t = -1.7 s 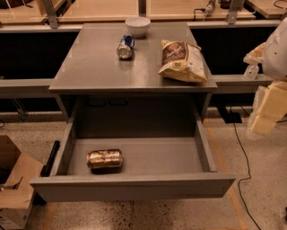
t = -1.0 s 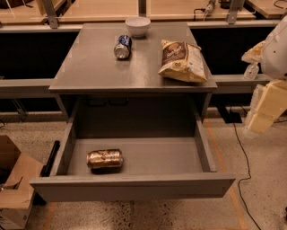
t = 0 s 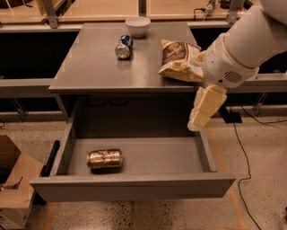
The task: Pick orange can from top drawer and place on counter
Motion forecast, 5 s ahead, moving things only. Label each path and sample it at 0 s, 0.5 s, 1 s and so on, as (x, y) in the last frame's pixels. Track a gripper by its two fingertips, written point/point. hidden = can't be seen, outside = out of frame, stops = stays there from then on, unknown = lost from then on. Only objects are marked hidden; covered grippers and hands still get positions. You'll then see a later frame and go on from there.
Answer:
robot gripper: (193, 129)/(191, 62) (184, 137)/(181, 71) (176, 145)/(171, 80) (170, 150)/(165, 86) (162, 151)/(157, 90) (146, 154)/(144, 96) (127, 158)/(126, 106) (117, 164)/(118, 115) (105, 172)/(110, 125) (100, 174)/(107, 134) (99, 173)/(107, 141)

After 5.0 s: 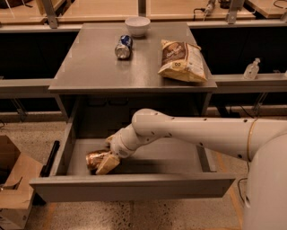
orange can: (104, 159) (107, 153) (116, 140) (127, 124) (137, 106) (135, 99) (133, 92) (132, 82) (131, 68) (130, 58) (127, 55)
robot gripper: (99, 173)/(107, 141) (106, 167)/(111, 141) (118, 155)/(122, 131) (131, 140)/(133, 114) (142, 123)/(143, 96) (140, 115)/(141, 88) (138, 107)/(139, 81) (136, 95)/(137, 71) (136, 82)/(136, 57) (135, 72)/(135, 48) (132, 68)/(132, 45)

